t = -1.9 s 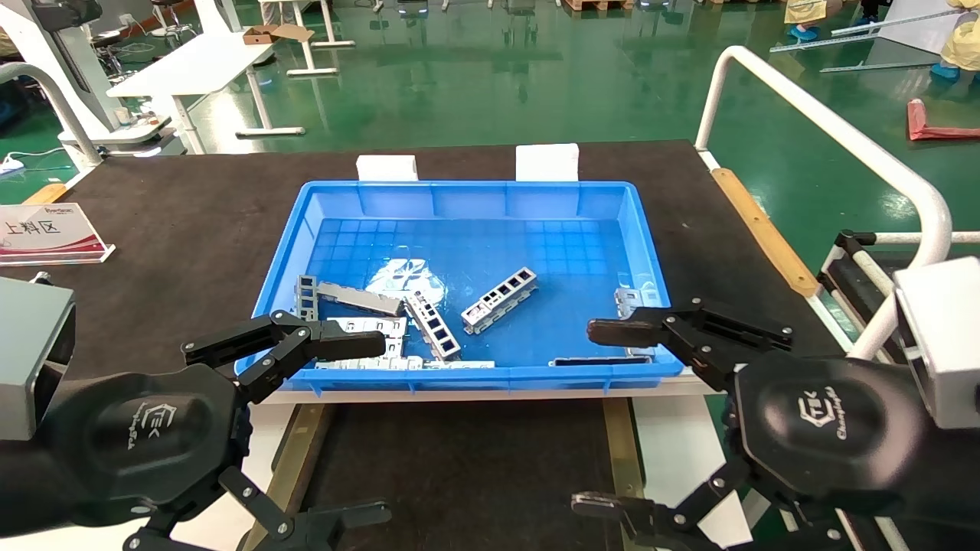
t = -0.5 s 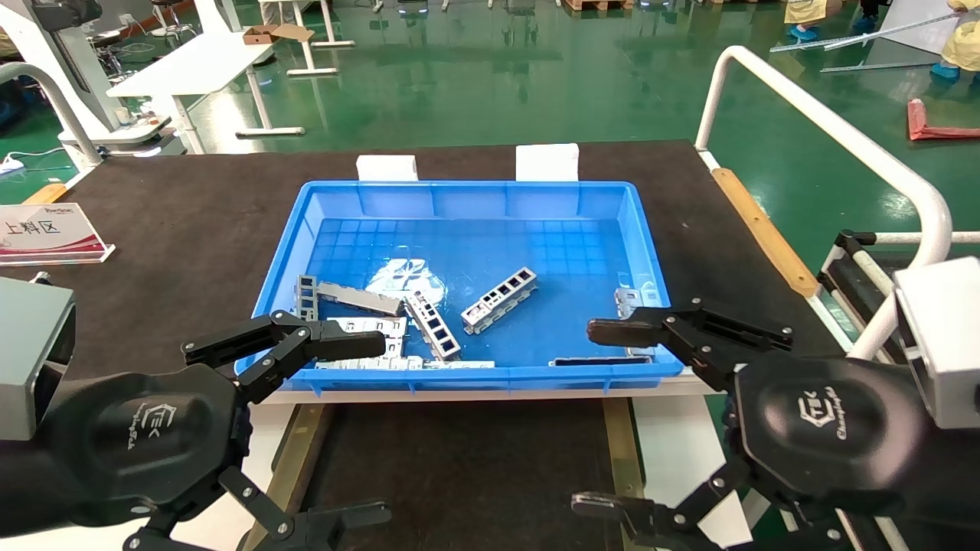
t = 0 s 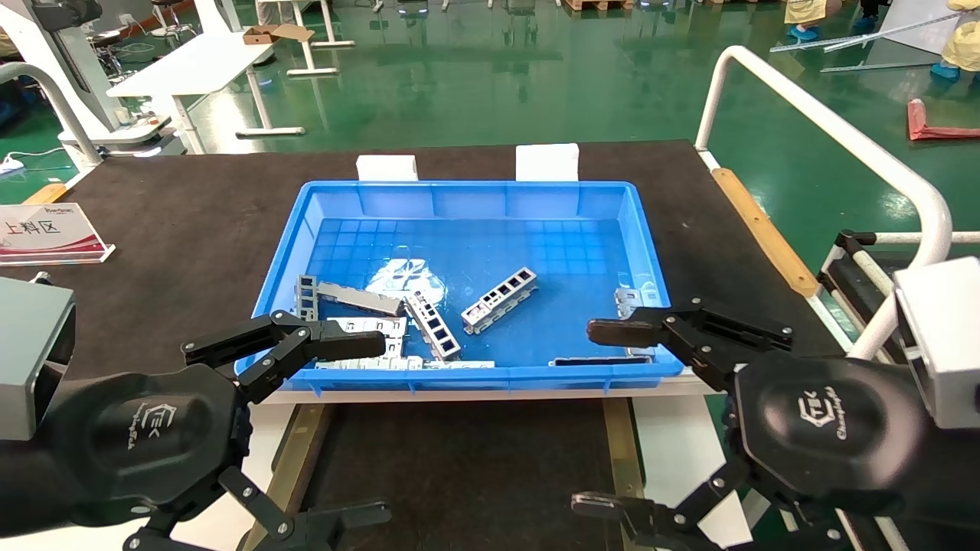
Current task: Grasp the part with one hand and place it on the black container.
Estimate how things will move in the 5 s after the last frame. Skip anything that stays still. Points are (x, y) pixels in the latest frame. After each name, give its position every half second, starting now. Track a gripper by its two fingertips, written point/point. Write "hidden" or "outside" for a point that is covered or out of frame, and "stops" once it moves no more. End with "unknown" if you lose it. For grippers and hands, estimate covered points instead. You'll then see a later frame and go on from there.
gray slotted metal part: (499, 300) (499, 300) (499, 300) (499, 300) (499, 300) (499, 300) (499, 300) (499, 300) (498, 296) (515, 266) (529, 314)
robot's left gripper: (366, 495)/(363, 361) (390, 451)/(378, 336) (449, 362)/(418, 287) (503, 309)/(468, 255) (521, 299)/(485, 256) (508, 304)/(471, 266) (508, 310)/(471, 275) (506, 312)/(477, 286) (498, 304)/(485, 292) (513, 275)/(505, 267) (537, 288)/(530, 277)
robot's right gripper: (586, 503)/(588, 330) (587, 503)/(588, 330) (587, 503)/(588, 330) (586, 503)/(588, 330) (586, 503)/(588, 330) (586, 503)/(588, 330) (584, 499)/(586, 332) (570, 476)/(574, 347) (557, 435)/(559, 377) (554, 412)/(555, 398) (554, 409)/(554, 401)

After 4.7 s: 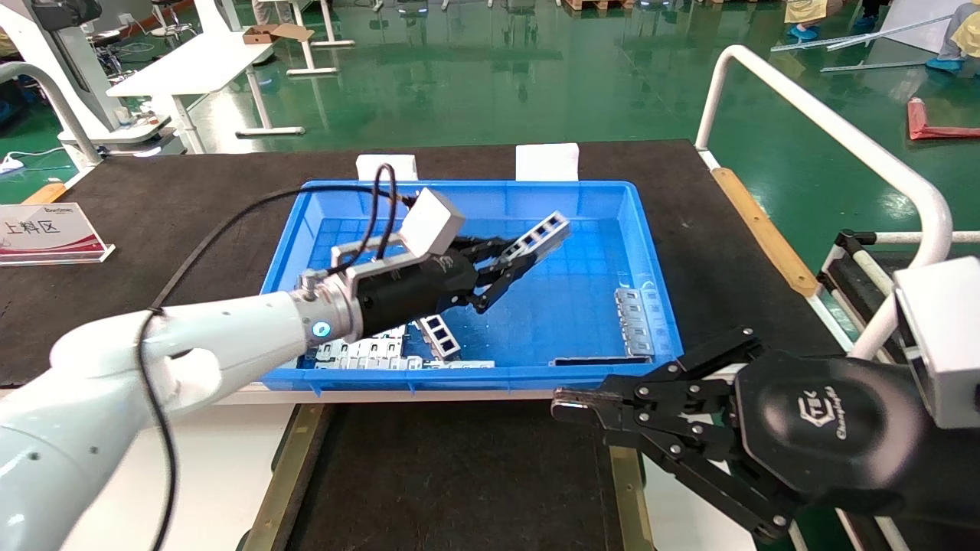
gray slotted metal part: (525, 249) (532, 357) (539, 464) (518, 469) (497, 473) (493, 459) (487, 455) (488, 460) stops
robot's left gripper: (524, 268)/(516, 259) (543, 330)/(536, 317) (532, 470)/(524, 456) (499, 513)/(489, 506) (494, 481)/(485, 479) (495, 459)/(486, 460) (489, 457)/(480, 459) (489, 461)/(479, 462) (493, 461)/(476, 463) (498, 478)/(465, 472) (481, 520)/(441, 495)
robot's right gripper: (554, 410)/(554, 401) (554, 409)/(554, 401) (554, 409)/(554, 401) (554, 409)/(554, 401) (554, 409)/(554, 401) (554, 409)/(554, 401) (554, 409)/(554, 401) (554, 410)/(554, 401) (554, 421)/(556, 390) (562, 457)/(566, 360) (579, 491)/(581, 337)

